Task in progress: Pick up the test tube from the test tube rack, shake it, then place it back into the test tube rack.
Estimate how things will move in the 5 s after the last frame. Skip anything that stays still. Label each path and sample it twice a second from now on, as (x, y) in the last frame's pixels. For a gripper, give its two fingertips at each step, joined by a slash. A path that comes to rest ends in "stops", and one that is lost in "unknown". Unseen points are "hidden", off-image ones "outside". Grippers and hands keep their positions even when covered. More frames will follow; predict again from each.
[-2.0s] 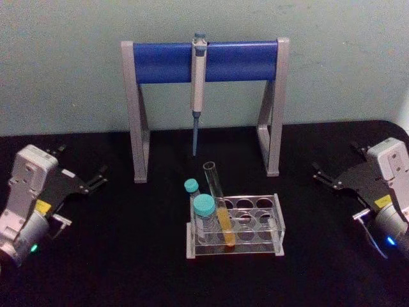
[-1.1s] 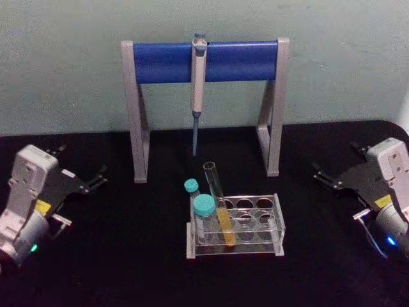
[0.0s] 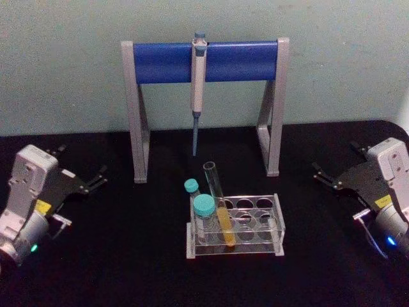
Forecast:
robot's right gripper: (317, 164)/(354, 144) (317, 164)/(354, 144) (317, 171)/(354, 150) (306, 194)/(339, 169) (263, 215)/(289, 183) (228, 211)/(250, 178) (214, 203)/(237, 172) (205, 201)/(227, 171) (203, 201)/(225, 170) (203, 201)/(225, 169) (206, 194)/(220, 174)

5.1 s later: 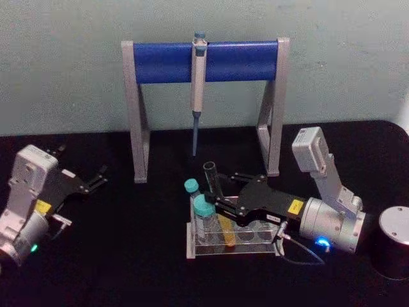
glass test tube with orange liquid: (220, 205) (220, 205) (220, 205) (226, 191) (232, 171) (242, 133) (245, 126) (258, 139) (237, 149) (236, 137) (245, 127)
robot's right gripper: (208, 192)/(219, 176) (212, 188)/(217, 181) (212, 188)/(217, 181) (217, 181)/(222, 173) (229, 157)/(235, 149) (244, 110)/(251, 105) (241, 104)/(248, 99) (260, 114)/(267, 108) (235, 137)/(241, 130) (229, 109)/(236, 103) (241, 106)/(249, 100)

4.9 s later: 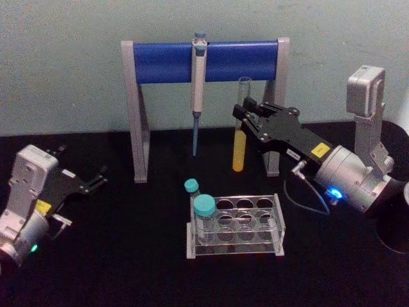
glass test tube with orange liquid: (242, 124) (260, 140) (230, 151) (236, 133) (251, 129) (248, 149) (228, 142) (238, 130) (238, 146) (235, 168) (233, 179)
robot's right gripper: (240, 106)/(247, 100) (259, 121)/(266, 115) (229, 133)/(236, 127) (233, 108)/(240, 102) (244, 108)/(251, 102) (253, 133)/(261, 127) (224, 119)/(232, 113) (238, 109)/(245, 104) (240, 114)/(248, 108) (233, 149)/(240, 142) (232, 165)/(239, 158)

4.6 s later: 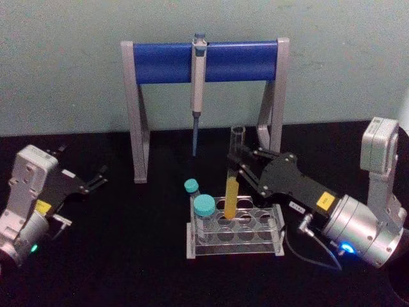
glass test tube with orange liquid: (234, 173) (233, 180) (231, 188) (230, 196) (226, 203) stops
robot's right gripper: (232, 154)/(239, 147) (232, 166)/(238, 159) (230, 171)/(236, 164) (228, 180)/(235, 173) (224, 187)/(230, 181) (222, 191)/(229, 184) (222, 191)/(229, 185) (215, 198)/(233, 179) (211, 203)/(239, 175) (225, 172)/(256, 142) (295, 156)/(338, 138)

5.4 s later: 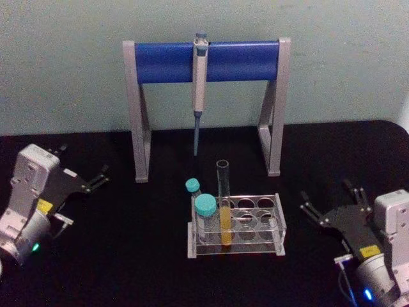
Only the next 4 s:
robot's right gripper: (305, 193)/(346, 181) (296, 206)/(335, 193) stops

